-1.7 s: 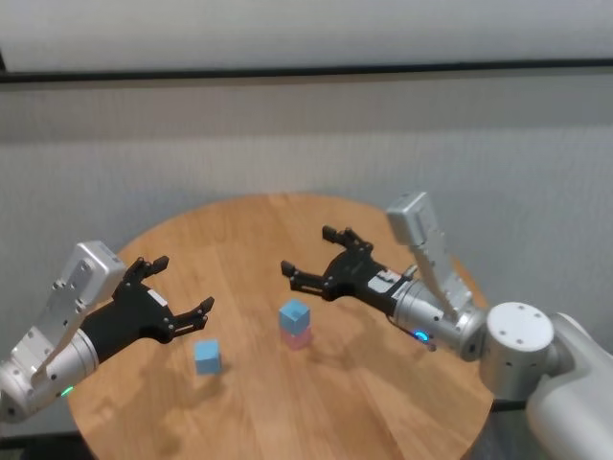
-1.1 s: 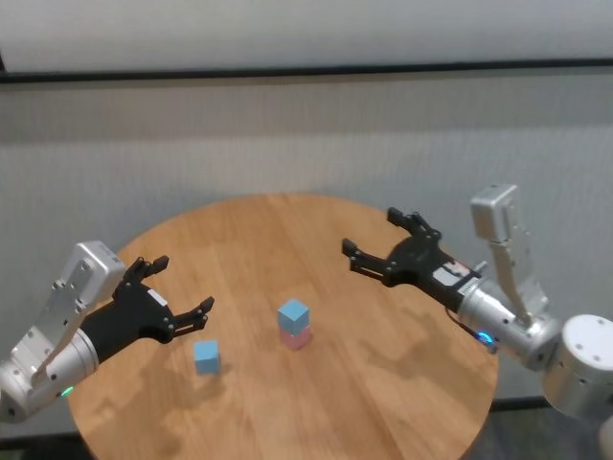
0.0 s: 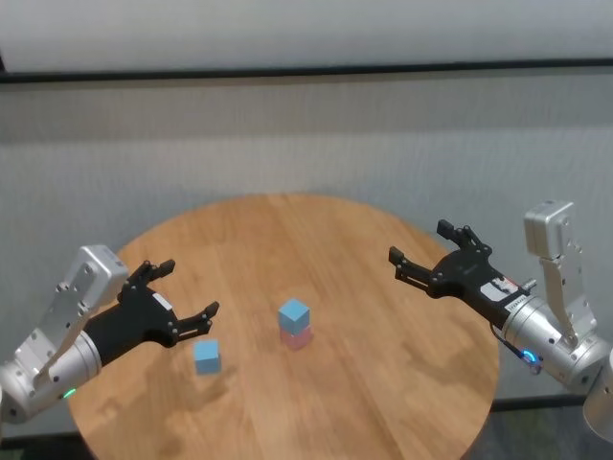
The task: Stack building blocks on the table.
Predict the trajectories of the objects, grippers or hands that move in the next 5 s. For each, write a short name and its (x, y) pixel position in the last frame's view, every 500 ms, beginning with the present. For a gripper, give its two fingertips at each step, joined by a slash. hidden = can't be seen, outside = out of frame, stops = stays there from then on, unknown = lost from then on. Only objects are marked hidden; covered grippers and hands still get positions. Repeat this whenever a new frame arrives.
robot's left gripper: (171, 258)/(212, 298) (175, 269)/(214, 308) (180, 282)/(216, 322) (187, 300)/(222, 340) (190, 313)/(224, 353) (190, 317)/(224, 356) (192, 321)/(226, 359) (196, 324)/(229, 361) (197, 326)/(230, 363) (198, 328)/(230, 363) (203, 333)/(228, 359)

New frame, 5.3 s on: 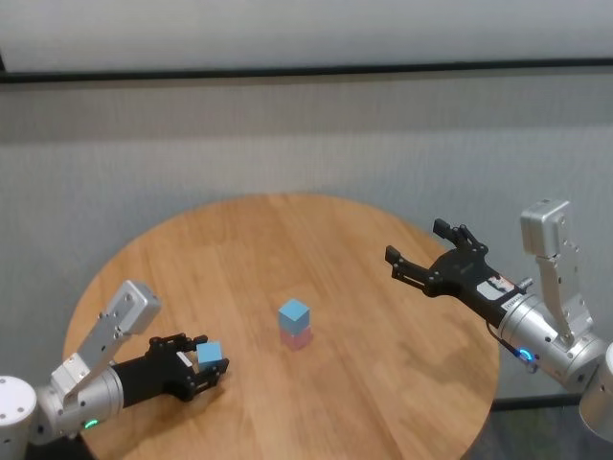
light blue cube: (210, 358) (222, 331) (233, 304) (245, 277) (269, 279) (285, 284) (294, 288) (296, 291) stops
robot's left gripper: (204, 336)/(224, 357) (203, 331)/(221, 350) (212, 293)/(231, 313) (242, 256)/(261, 279) (270, 253)/(287, 277) (284, 260)/(301, 283) (292, 264)/(309, 285) (295, 269)/(312, 290) stops

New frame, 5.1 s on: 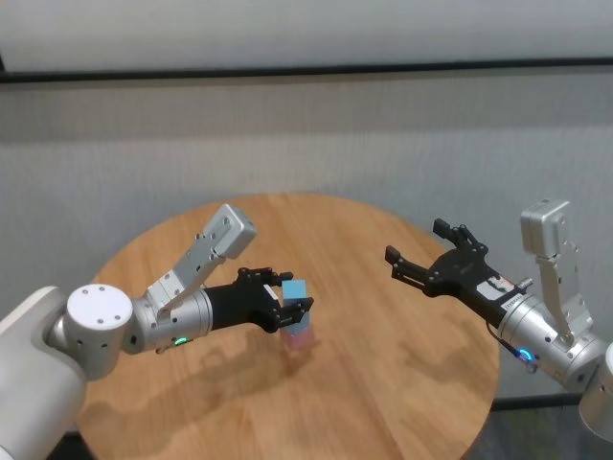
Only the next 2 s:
robot's left gripper: (292, 269)/(312, 293) (285, 250)/(314, 285) (255, 218)/(290, 256) (219, 204)/(257, 242) (217, 204)/(255, 241)

